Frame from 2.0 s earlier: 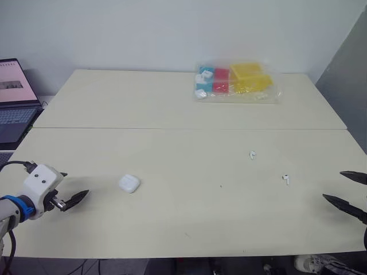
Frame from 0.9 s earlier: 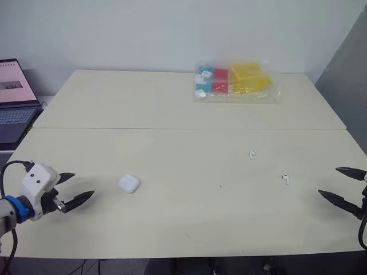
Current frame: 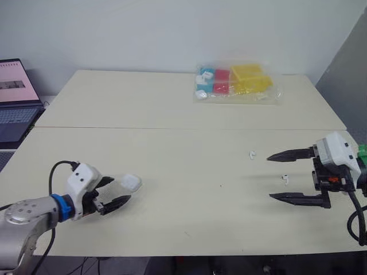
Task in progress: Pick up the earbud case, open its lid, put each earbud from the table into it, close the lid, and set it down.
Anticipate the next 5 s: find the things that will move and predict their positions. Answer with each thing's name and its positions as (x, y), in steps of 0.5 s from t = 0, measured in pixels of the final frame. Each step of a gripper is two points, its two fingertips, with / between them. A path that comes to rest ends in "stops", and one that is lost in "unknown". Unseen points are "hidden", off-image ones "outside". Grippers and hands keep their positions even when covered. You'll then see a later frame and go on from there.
white earbud case: (130, 183) (130, 183) (131, 182) (134, 181) (160, 176) (201, 169) (226, 165) (225, 166) (230, 165) (244, 164) (244, 165)
left gripper: (115, 179)/(131, 195) (121, 176)/(138, 192) (125, 173)/(141, 188) (130, 171)/(145, 186) (159, 166)/(168, 183) (203, 157)/(207, 180) (230, 152)/(229, 179) (231, 153)/(229, 180) (226, 153)/(226, 180) (215, 153)/(219, 180) (216, 154)/(222, 182)
right gripper: (267, 159)/(269, 195) (261, 164)/(266, 201) (251, 161)/(257, 199) (247, 159)/(252, 197) (245, 160)/(244, 190) (241, 164)/(234, 182) (234, 166)/(224, 176) (228, 167)/(218, 174) (233, 166)/(225, 172) (246, 160)/(241, 171) (246, 159)/(243, 171)

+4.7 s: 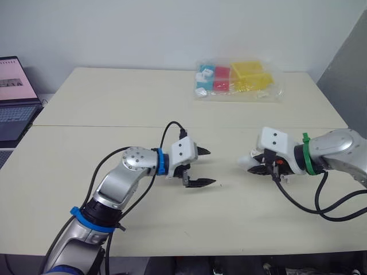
white earbud case: (249, 163) (240, 166) (233, 169) (233, 170) (233, 168) (231, 161) (229, 154) (230, 153) (230, 153) (228, 154) (227, 155)
left gripper: (211, 153)/(216, 180) (219, 155)/(225, 182) (227, 158)/(233, 182) (229, 164)/(232, 176) (228, 163)/(231, 173) (226, 158)/(230, 166) (224, 152)/(228, 160) (225, 151)/(229, 159) (225, 151)/(229, 159) (223, 152)/(227, 160) (222, 155)/(226, 163)
right gripper: (251, 158)/(247, 170) (242, 160)/(240, 172) (235, 162)/(233, 174) (235, 164)/(234, 176) (237, 161)/(236, 176) (241, 150)/(240, 172) (246, 139)/(244, 168) (242, 131)/(238, 162) (236, 129)/(233, 157) (237, 126)/(233, 155) (245, 121)/(239, 150)

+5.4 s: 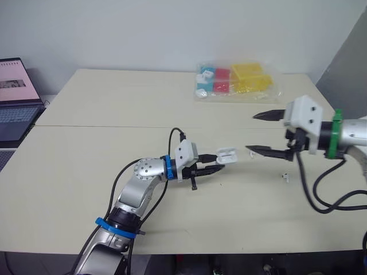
white earbud case: (227, 156) (220, 159) (218, 160) (219, 160) (217, 161) (215, 164) (213, 165) (211, 165) (209, 165) stops
white earbud: (286, 179) hidden hidden (286, 179) (286, 179) (282, 183) (284, 187) (287, 190) (290, 194) stops
left gripper: (221, 158)/(225, 166) (215, 161)/(219, 168) (213, 162)/(217, 170) (214, 162)/(218, 170) (213, 162)/(217, 170) (210, 165)/(214, 173) (208, 166)/(212, 174) (206, 166)/(210, 174) (204, 166)/(208, 174) (204, 168)/(208, 176) (204, 169)/(208, 177)
right gripper: (252, 117)/(245, 146) (282, 148)/(268, 163) (292, 162)/(276, 172) (288, 165)/(273, 175) (285, 172)/(278, 176) (279, 179)/(277, 186) (282, 180)/(281, 190) (287, 179)/(287, 193) (292, 178)/(292, 195) (289, 184)/(288, 200) (288, 188)/(287, 199)

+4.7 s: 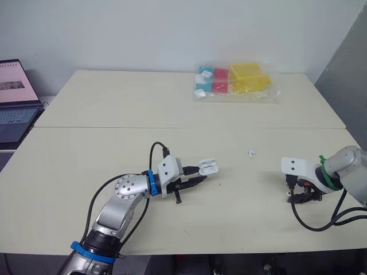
white earbud case: (208, 167) (208, 168) (211, 162) (216, 153) (213, 145) stops
white earbud: (290, 194) (289, 194) (276, 169) (255, 139) (229, 125) (222, 129) (218, 132) (219, 135) (220, 137) (218, 142) (217, 144)
left gripper: (204, 169)/(208, 176) (204, 169)/(208, 177) (207, 164)/(211, 171) (211, 155)/(215, 162) (209, 147)/(213, 154) stops
right gripper: (288, 186)/(287, 201) (287, 190)/(287, 198) (273, 166)/(272, 173) (251, 135)/(249, 143) (228, 120)/(222, 128) (221, 124)/(215, 130) (218, 126)/(212, 132) (219, 130)/(213, 135) (221, 132)/(215, 137) (219, 136)/(214, 142) (226, 134)/(210, 148)

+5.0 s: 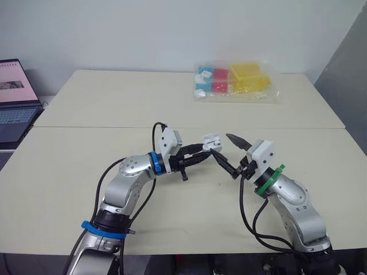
white earbud case: (212, 143) (208, 146) (211, 148) (211, 149) (209, 152) (208, 156) (207, 159) (207, 159) (209, 160) (210, 161) (212, 162)
white earbud: (217, 144) (213, 146) (216, 150) (217, 150) (215, 153) (214, 157) (213, 161) (213, 161) (214, 161) (215, 162) (217, 163)
white earbud: hidden (252, 154) hidden (252, 154) (250, 168) (261, 183) (277, 195) (279, 198) stops
left gripper: (208, 146)/(212, 152) (204, 147)/(208, 154) (207, 151)/(211, 158) (207, 152)/(212, 158) (205, 154)/(210, 161) (204, 158)/(208, 165) (203, 162)/(207, 169) (203, 162)/(207, 169) (204, 162)/(209, 170) (205, 164)/(210, 170) (207, 165)/(212, 172)
right gripper: (226, 134)/(210, 148) (264, 135)/(248, 151) (255, 139)/(245, 149) (252, 148)/(245, 154) (250, 163)/(245, 170) (258, 179)/(257, 186) (273, 192)/(275, 199) (271, 186)/(277, 205) (272, 186)/(276, 206) (274, 188)/(275, 206) (276, 190)/(274, 206)

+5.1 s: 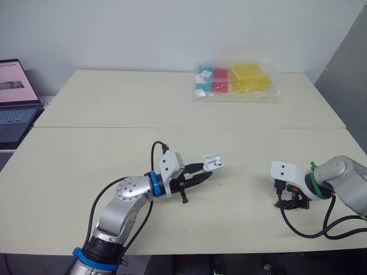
white earbud case: (213, 162) (213, 162) (213, 160) (212, 154) (212, 147) (211, 142) (211, 142) (211, 142) (211, 141) (212, 143) (215, 148)
white earbud: (218, 163) (218, 162) (218, 161) hidden hidden hidden hidden hidden hidden (215, 140) hidden
white earbud: (279, 198) (277, 197) (270, 183) (249, 165) (227, 147) (210, 134) (206, 137) (206, 139) (207, 141) (208, 142) hidden
left gripper: (208, 166)/(213, 172) (209, 164)/(213, 171) (208, 163)/(213, 170) (208, 157)/(213, 163) (208, 150)/(213, 156) (208, 144)/(213, 151) (208, 144)/(212, 151) (207, 145)/(212, 151) (207, 144)/(211, 150) (208, 145)/(212, 152) (210, 149)/(215, 156)
right gripper: (275, 190)/(274, 206) (275, 194)/(275, 200) (267, 179)/(267, 186) (247, 161)/(245, 167) (227, 142)/(223, 149) (210, 128)/(204, 134) (206, 132)/(201, 137) (208, 133)/(200, 140) (213, 131)/(198, 147) (217, 132)/(199, 150) (216, 137)/(206, 147)

